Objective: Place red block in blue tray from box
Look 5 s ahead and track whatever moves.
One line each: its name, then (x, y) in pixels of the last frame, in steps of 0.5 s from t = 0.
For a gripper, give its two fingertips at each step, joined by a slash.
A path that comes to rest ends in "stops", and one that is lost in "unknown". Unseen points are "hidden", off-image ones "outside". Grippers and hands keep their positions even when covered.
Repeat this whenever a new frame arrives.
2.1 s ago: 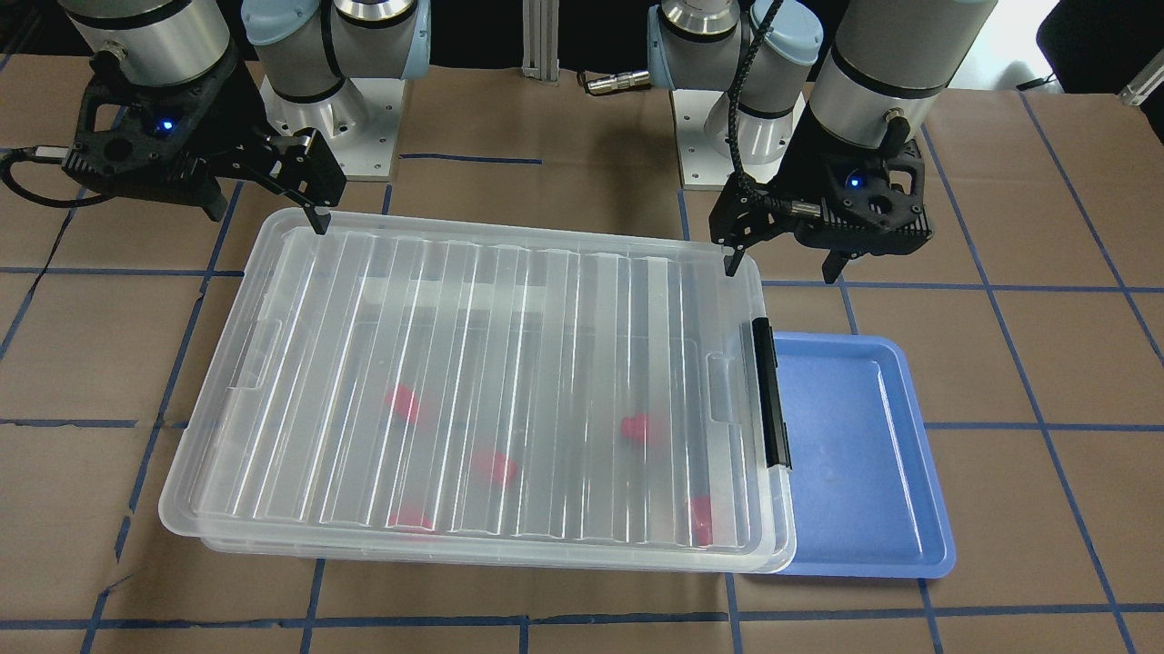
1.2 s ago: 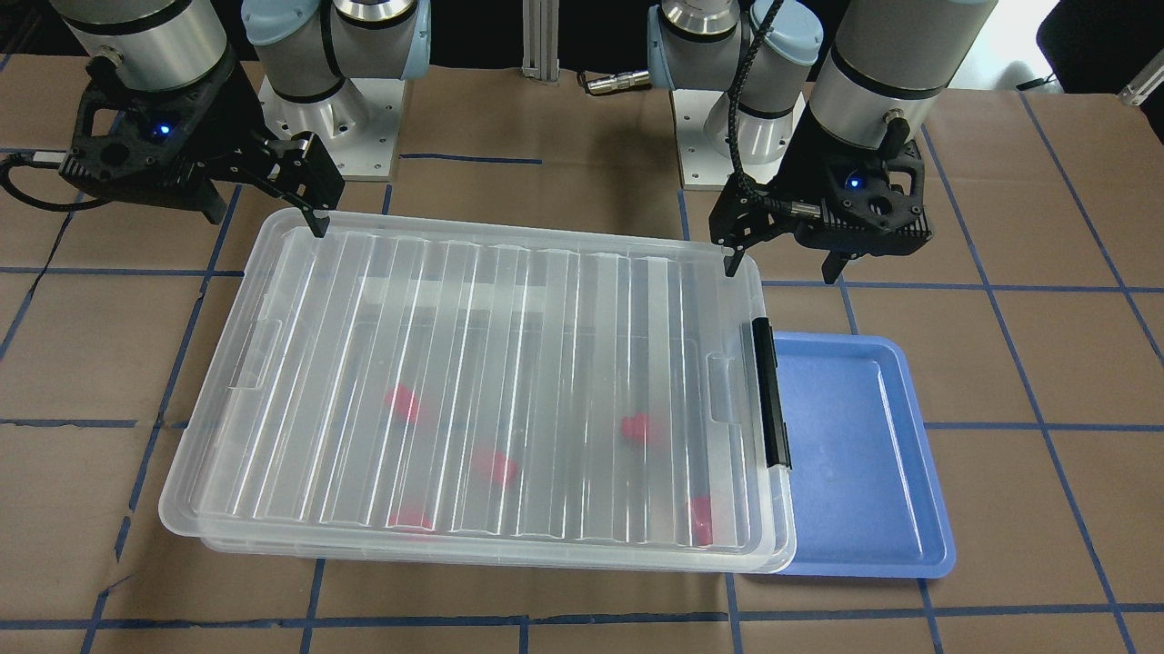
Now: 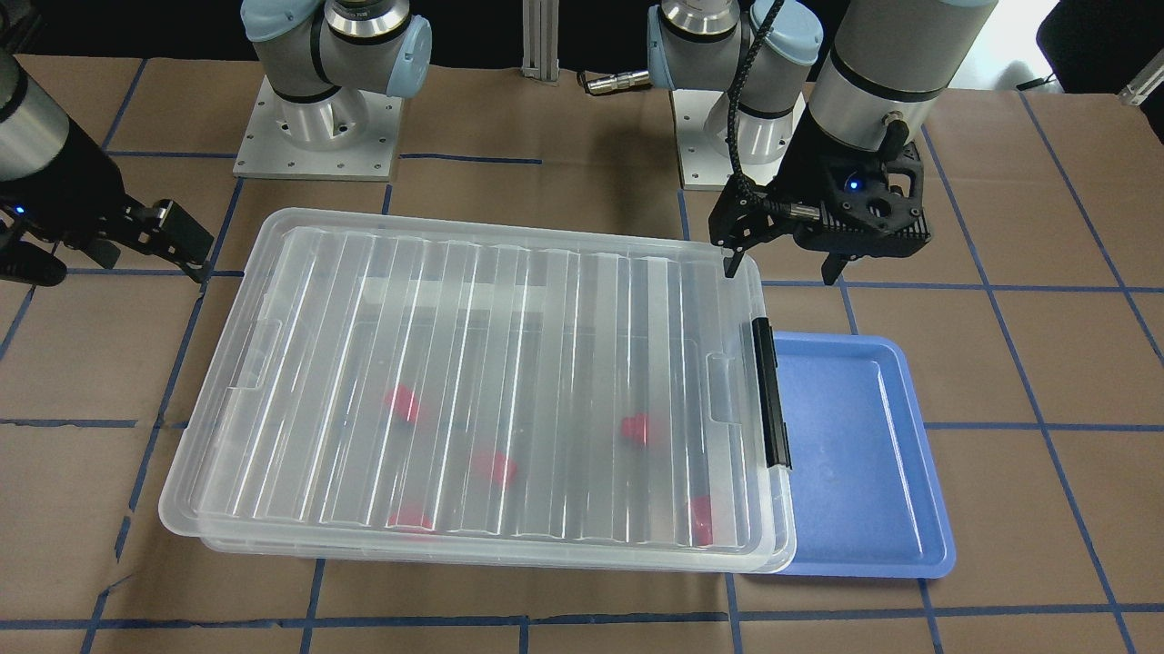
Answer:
clear ribbed plastic lid: (487, 387) (487, 387) (487, 387) (457, 386) (425, 384) (380, 382) (324, 378) (294, 376) stops
robot's left gripper: (820, 279)/(731, 272) (819, 279)/(730, 272) (819, 279)/(730, 273) (819, 281)/(729, 274) (818, 292)/(729, 278) (809, 302)/(724, 274) (789, 319)/(717, 273) (737, 350)/(693, 288) (697, 365)/(683, 299) (682, 411)/(675, 346) (669, 443)/(664, 380)
robot's right gripper: (202, 274)/(117, 260) (238, 312)/(161, 300) (252, 315)/(178, 304) (246, 329)/(168, 326) (209, 331)/(129, 328) (150, 325)/(70, 319) (96, 319)/(15, 312) (64, 310)/outside (32, 299)/outside (89, 285)/outside (247, 261)/(150, 246)

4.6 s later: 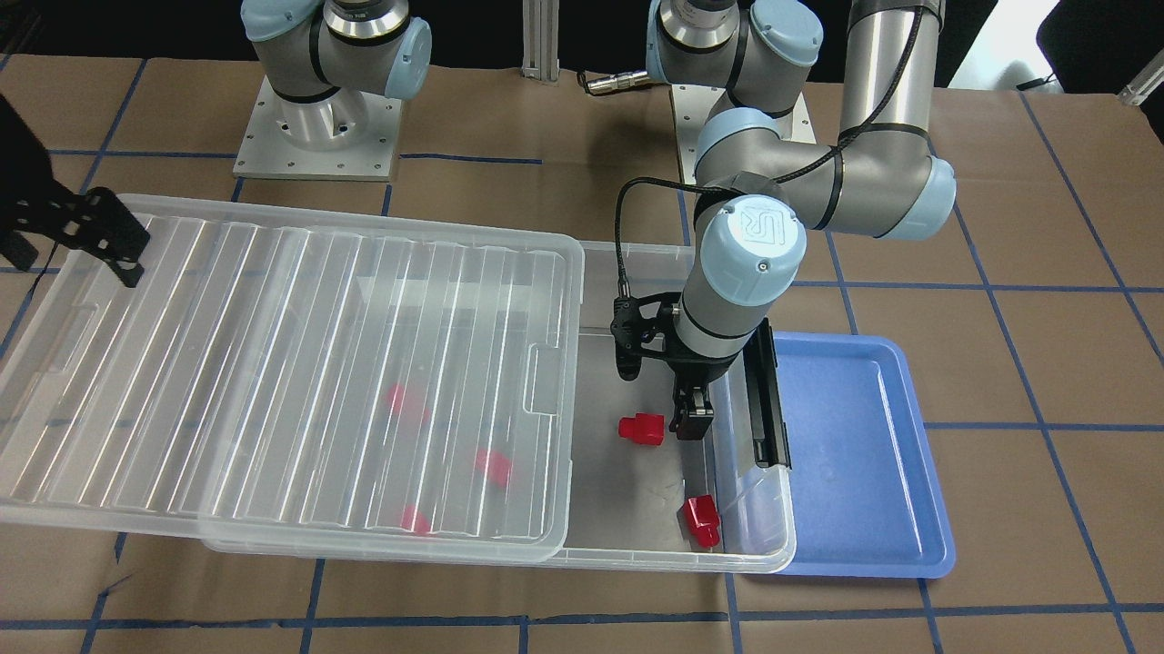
red block: (640, 429) (640, 429) (640, 429) (642, 423) (646, 410) (658, 382) (717, 384) (785, 391) (846, 401) (829, 433) (826, 438)
robot's left gripper: (678, 424)/(671, 360) (665, 446)/(660, 384) (648, 448)/(644, 392) (645, 440)/(643, 402) (649, 422)/(646, 399) (661, 397)/(659, 371) (755, 357)/(748, 330) (854, 371)/(846, 344) (853, 412)/(846, 387) (833, 444)/(827, 419) (841, 460)/(827, 409)
robot's right gripper: (131, 279)/(33, 263) (282, 254)/(185, 240) (313, 250)/(216, 236) (318, 244)/(223, 231) (324, 243)/(230, 231) (323, 244)/(229, 232) (323, 246)/(229, 234) (219, 263)/(123, 252) (58, 277)/outside outside outside

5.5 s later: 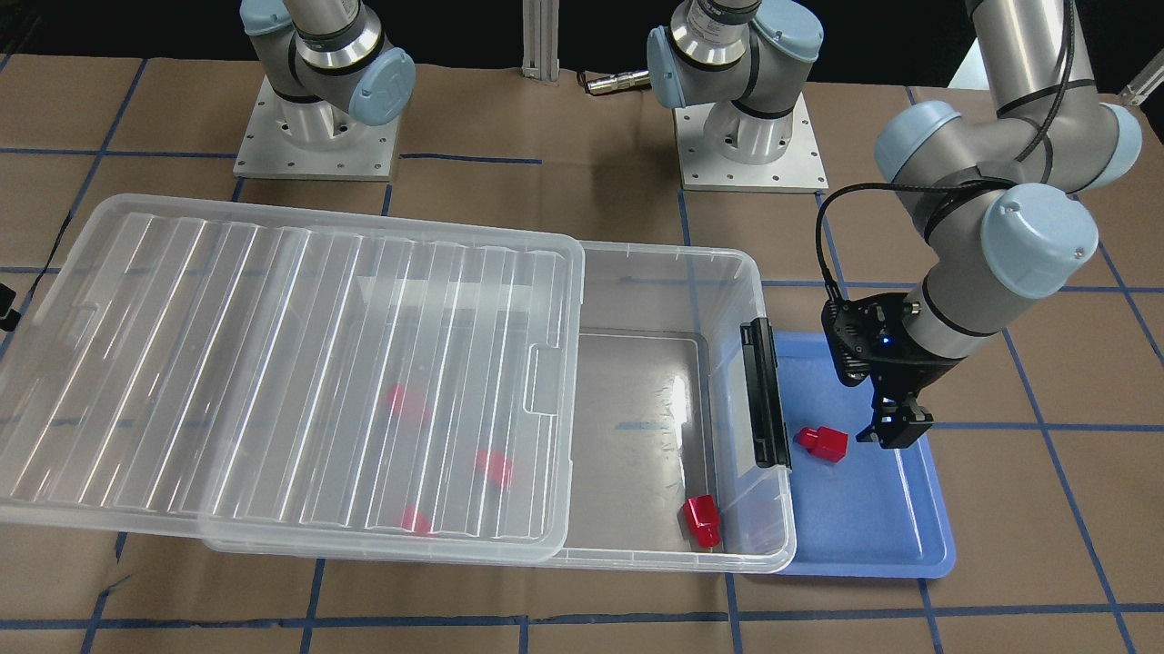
clear ribbed plastic lid: (289, 376) (315, 378) (340, 380) (374, 384) (407, 387) (439, 389) (470, 391) (487, 392) stops
robot's left gripper: (861, 436)/(841, 370) (864, 394)/(833, 320) (829, 365)/(764, 298) (801, 332)/(717, 283) (808, 304)/(718, 270) (808, 297)/(715, 278) (807, 274)/(715, 263) (807, 253)/(717, 242) stops
robot's right gripper: (10, 323)/outside (49, 317)/outside (91, 314)/(13, 307) (119, 320)/(42, 315) (151, 326)/(74, 322) (181, 331)/(104, 327) (214, 334)/(138, 331) (202, 331)/(121, 329) (208, 295)/(116, 291) (299, 254)/(203, 245) (326, 237)/(232, 227)

